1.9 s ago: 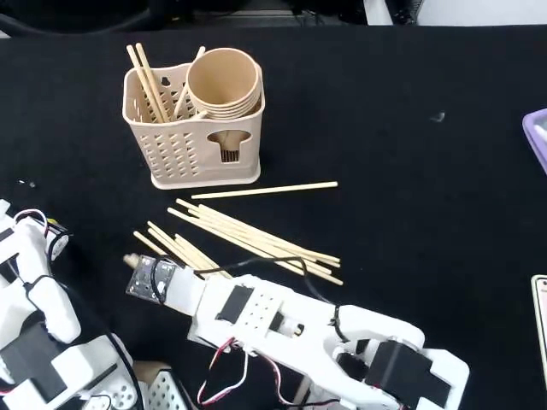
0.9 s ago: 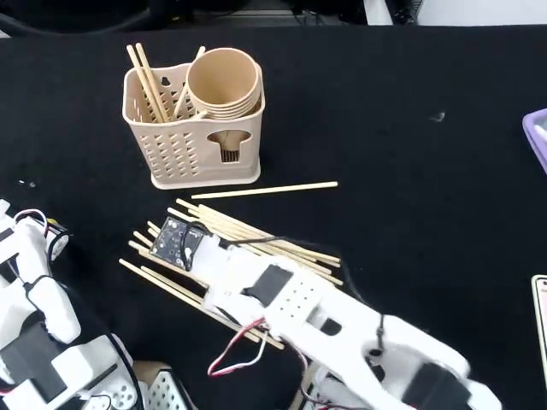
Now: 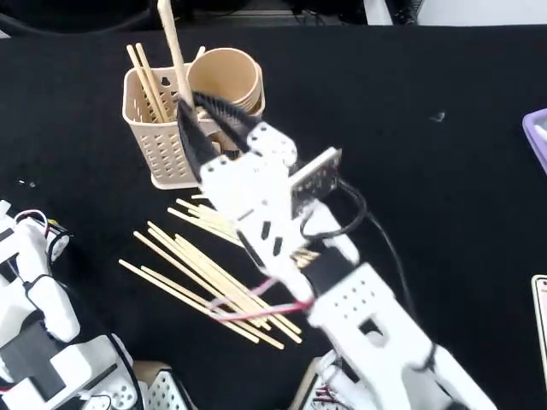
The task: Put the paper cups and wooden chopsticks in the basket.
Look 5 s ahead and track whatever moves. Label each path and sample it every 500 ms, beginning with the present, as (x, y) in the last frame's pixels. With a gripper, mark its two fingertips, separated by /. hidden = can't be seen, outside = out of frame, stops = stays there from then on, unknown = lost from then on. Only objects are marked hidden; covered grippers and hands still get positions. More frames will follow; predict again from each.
wooden chopstick: (183, 84) (143, 24) (145, 40) (147, 61) (154, 108) stops
wooden chopstick: (188, 99) (147, 36) (149, 52) (151, 72) (155, 115) stops
right gripper: (180, 99)/(192, 92) (132, 17)/(146, 11) (138, 40)/(150, 35) (141, 55)/(155, 48) (153, 63)/(174, 51) (201, 107)/(224, 94) (259, 221)/(275, 203) (279, 264)/(291, 246) (275, 260)/(285, 246) (270, 258)/(280, 244) (263, 250)/(270, 240)

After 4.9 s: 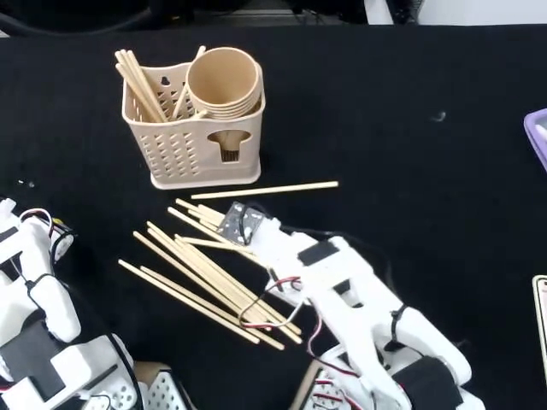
wooden chopstick: (233, 246) (228, 218) (222, 191) (246, 198) (276, 214) (304, 228) (321, 229) (316, 221) (303, 237) stops
wooden chopstick: (258, 251) (257, 231) (256, 212) (279, 217) (308, 229) (335, 240) (350, 244) (350, 242) (352, 242) (352, 243) hidden
right gripper: (263, 253)/(270, 243) (262, 239)/(269, 230) (260, 225)/(268, 217) (279, 228)/(286, 220) (302, 236)/(309, 228) (324, 243)/(330, 234) (335, 243)/(343, 233) (327, 231)/(338, 217) (312, 229)/(327, 216) (308, 229)/(323, 215) (302, 240)/(318, 223)

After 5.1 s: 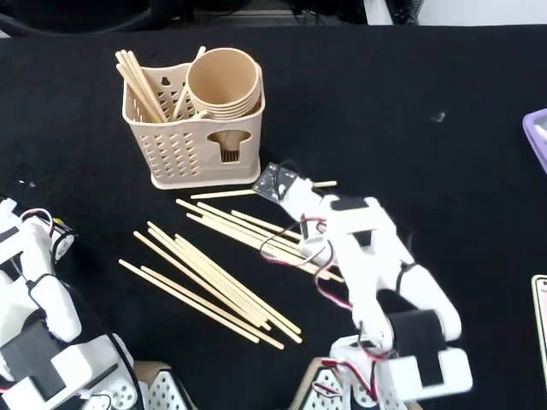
wooden chopstick: (300, 237) (304, 232) (309, 226) (309, 225) (309, 225) (295, 225) (277, 225) (233, 172) (183, 105) (132, 37) (121, 41)
wooden chopstick: hidden hidden hidden hidden hidden hidden hidden hidden hidden (139, 46) (139, 67)
right gripper: (301, 243)/(316, 225) (305, 237)/(320, 221) (310, 232)/(324, 216) (313, 233)/(325, 220) (311, 228)/(319, 219) (297, 229)/(304, 221) (279, 232)/(286, 223) (232, 177)/(241, 167) (178, 107)/(190, 96) (124, 37)/(139, 25) (114, 45)/(127, 36)

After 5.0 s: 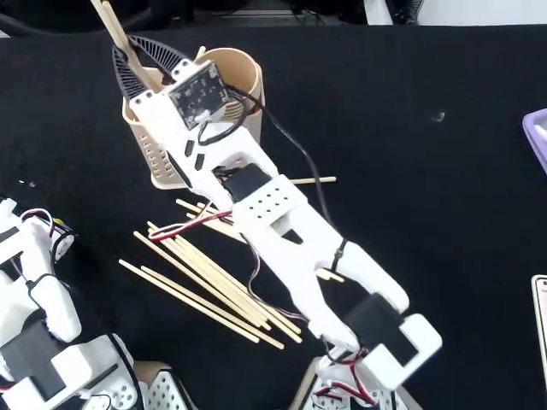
wooden chopstick: (121, 41) (128, 55) (149, 108) stops
wooden chopstick: (139, 67) (146, 83) (157, 107) stops
wooden chopstick: (263, 184) (263, 184) (263, 184) (263, 184) (263, 184) (263, 189) (263, 202) (249, 220) (245, 224) (246, 229) (255, 249)
wooden chopstick: (268, 234) (268, 234) (268, 234) (268, 234) (268, 234) (268, 234) (268, 234) (265, 239) (264, 240) (267, 245) (283, 265)
wooden chopstick: (246, 231) (246, 231) (246, 231) (246, 231) (246, 231) (246, 231) (246, 231) (245, 232) (244, 232) (244, 237) (247, 254)
wooden chopstick: (257, 246) (257, 246) (257, 246) (257, 246) (257, 246) (257, 246) (257, 246) (256, 249) (256, 251) (254, 254) (252, 263)
wooden chopstick: (273, 249) (273, 249) (273, 249) (273, 249) (273, 249) (273, 249) (273, 249) (273, 250) (273, 250) (271, 252) (270, 261)
right gripper: (114, 45)/(127, 36) (127, 67)/(140, 58) (138, 66)/(159, 49) (213, 109)/(234, 98) (288, 152)/(309, 147) (329, 185)/(348, 182) (317, 203)/(334, 197) (286, 231)/(302, 222) (269, 251)/(282, 235) (267, 255)/(278, 240) (278, 268)/(289, 253)

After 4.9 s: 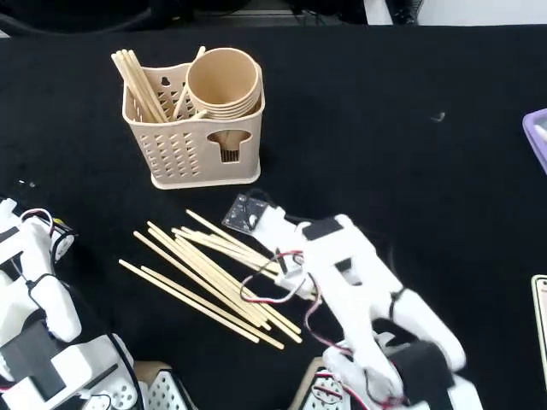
wooden chopstick: (250, 250) (273, 242) (276, 240) stops
wooden chopstick: (279, 266) (302, 261) (273, 241) (265, 237) (271, 244) stops
wooden chopstick: (244, 255) (255, 254) (274, 255) (281, 259) (280, 264) stops
wooden chopstick: (267, 261) (283, 261) (298, 264) (304, 266) (304, 268) (304, 268) (304, 268) (304, 268) (304, 268) (304, 270) (305, 274)
right gripper: (272, 269)/(283, 254) (301, 265)/(312, 249) (302, 264)/(313, 249) (303, 261)/(314, 247) (304, 258)/(316, 244) (277, 248)/(290, 233) (276, 244)/(289, 229) (266, 250)/(279, 233) (264, 251)/(278, 234) (265, 247)/(276, 233) (266, 244)/(275, 233)

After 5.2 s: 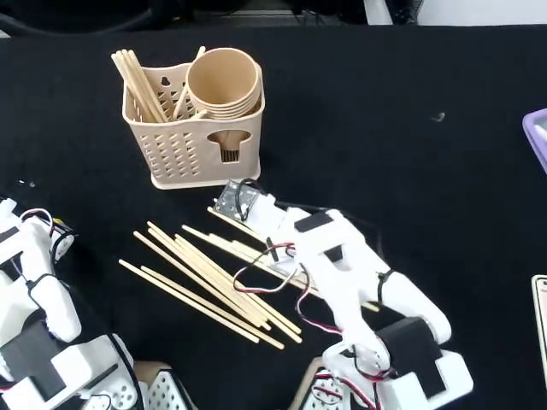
wooden chopstick: (277, 238) (276, 243) (248, 182) (221, 122) (182, 61) (148, 34) (148, 69) (155, 103) stops
wooden chopstick: (272, 246) (273, 246) (243, 184) (214, 121) (175, 60) (142, 32) (143, 68) (151, 103) stops
right gripper: (267, 244)/(275, 234) (268, 244)/(274, 235) (240, 188)/(249, 179) (211, 131)/(224, 123) (171, 67)/(187, 59) (135, 29)/(151, 23) (136, 50)/(157, 41) (153, 65)/(179, 53) (207, 158)/(226, 143) (258, 257)/(274, 239) (271, 273)/(285, 255)

